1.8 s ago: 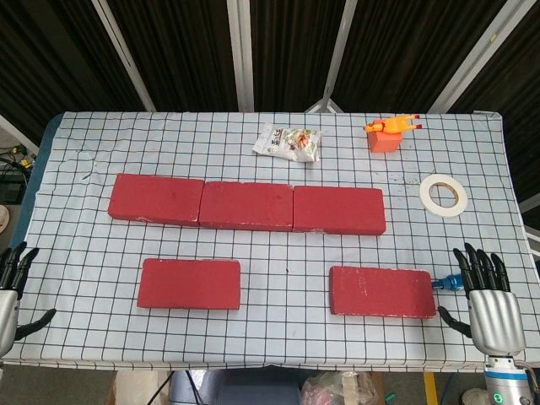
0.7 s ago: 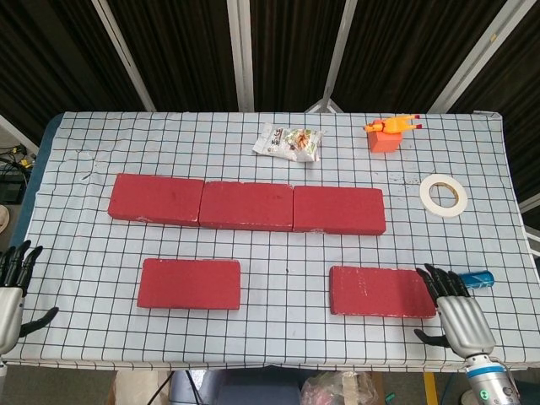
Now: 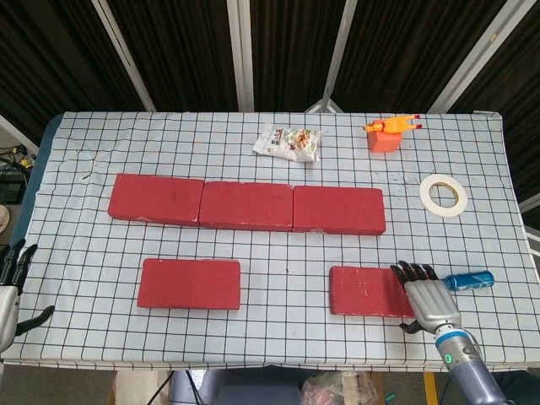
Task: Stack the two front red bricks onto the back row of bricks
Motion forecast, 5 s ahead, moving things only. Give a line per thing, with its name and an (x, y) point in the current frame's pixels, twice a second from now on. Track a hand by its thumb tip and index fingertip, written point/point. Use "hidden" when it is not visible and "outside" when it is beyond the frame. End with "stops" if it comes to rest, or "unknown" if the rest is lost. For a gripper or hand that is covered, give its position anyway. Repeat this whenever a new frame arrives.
red brick: (382, 292) (382, 292) (382, 292) (383, 291) (385, 287) (369, 259) (346, 228) (309, 201) (293, 196) stops
left robot hand: (53, 307)/(36, 246) (53, 306)/(36, 244) (53, 305)/(36, 243) (53, 305)/(37, 243) (53, 305)/(36, 245) (49, 304)/(31, 243) (45, 301)/(24, 240) (46, 300)/(28, 240) (45, 299)/(25, 240) (41, 298)/(18, 238) (39, 298)/(16, 238)
right robot hand: (401, 326)/(391, 267) (387, 320)/(377, 264) (381, 318)/(371, 262) (382, 316)/(373, 263) (384, 314)/(375, 262) (369, 287)/(357, 232) (345, 256)/(332, 200) (307, 224)/(297, 172) (293, 217)/(283, 167) (289, 219)/(280, 169) (289, 220)/(281, 170)

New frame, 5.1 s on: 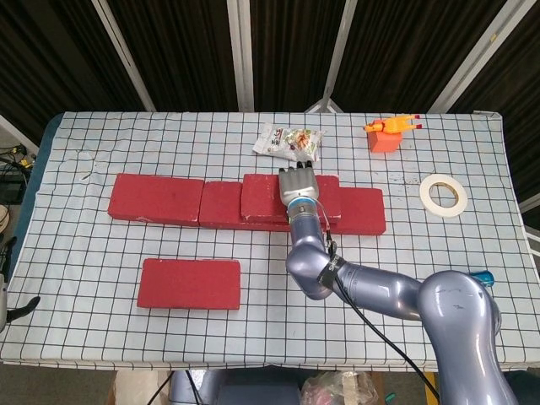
left robot hand: (39, 298)/(15, 238) (37, 298)/(13, 238) (35, 298)/(12, 238) (35, 298)/(11, 238) (34, 298)/(10, 238) (34, 298)/(9, 239) (33, 298)/(8, 239) (32, 299)/(7, 239) (35, 298)/(11, 239) (51, 301)/(32, 242) (71, 303)/(57, 243)
right robot hand: (289, 220)/(281, 170) (290, 221)/(282, 171) (292, 222)/(284, 172) (292, 223)/(284, 173) (291, 223)/(283, 174) (291, 224)/(283, 174) (290, 224)/(283, 173) (289, 224)/(283, 171) (308, 227)/(300, 171) (368, 246)/(366, 184) (414, 280)/(421, 217)

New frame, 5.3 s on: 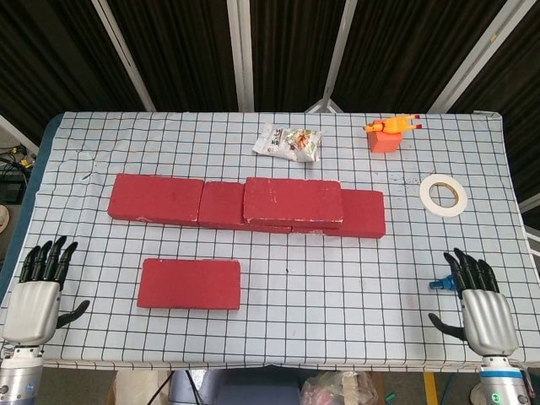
red brick: (189, 284) (189, 284) (189, 284) (189, 284) (189, 284) (189, 284) (189, 284) (188, 283) (187, 281) (186, 273) (185, 249)
left robot hand: (88, 302)/(76, 243) (118, 304)/(116, 242) (146, 308)/(157, 248) (168, 307)/(185, 250) (175, 308)/(194, 254) (174, 311)/(193, 256) (173, 310)/(191, 256) (172, 308)/(189, 255) (170, 305)/(187, 255) (168, 297)/(186, 246) (164, 275)/(183, 221)
right robot hand: (429, 315)/(445, 254) (433, 323)/(451, 262) stops

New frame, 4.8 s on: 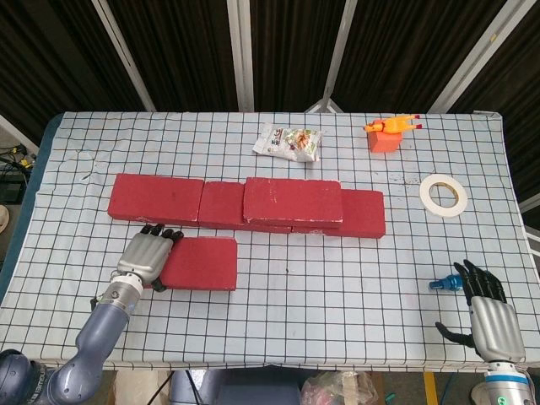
red brick: (184, 262) (187, 231) (191, 205) (180, 194) (172, 191) (181, 194) (186, 195) (190, 196) (193, 196) stops
left robot hand: (165, 289)/(182, 235) (164, 255)/(184, 202) (165, 226)/(187, 175) (157, 214)/(177, 166) (152, 211)/(172, 164) (161, 213)/(181, 167) (167, 214)/(185, 168) (172, 214)/(190, 169) (175, 215)/(192, 170) stops
right robot hand: (436, 323)/(455, 263) (438, 320)/(458, 261) (445, 314)/(468, 258) (447, 311)/(472, 256) (447, 311)/(472, 256) (448, 311)/(473, 256) stops

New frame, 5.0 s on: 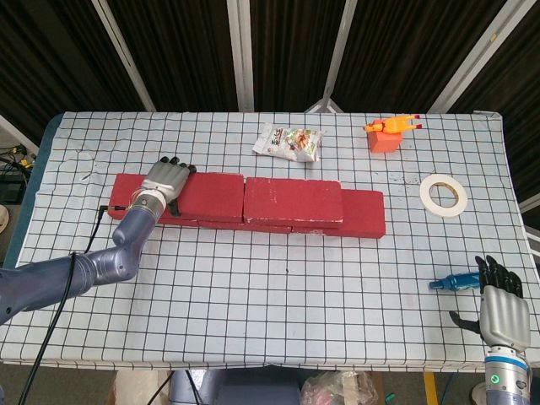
left robot hand: (179, 215)/(196, 170) (180, 215)/(196, 170) (181, 215)/(197, 169) (181, 216)/(197, 167) (175, 213)/(190, 161) (118, 231)/(133, 176) (118, 236)/(131, 184) (124, 238)/(138, 187) (129, 239)/(143, 189) (133, 239)/(148, 190) (136, 239)/(149, 189)

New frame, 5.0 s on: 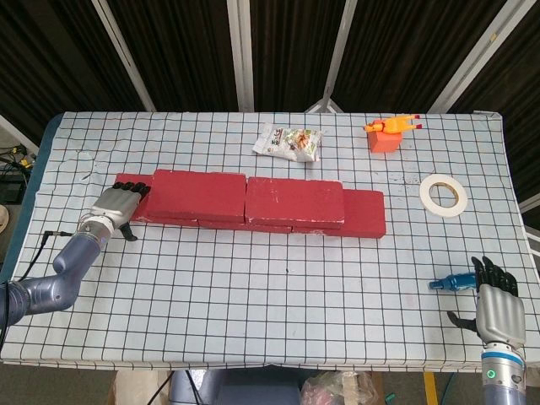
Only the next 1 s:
left robot hand: (136, 239)/(149, 189) (138, 239)/(151, 189) (121, 244)/(132, 189)

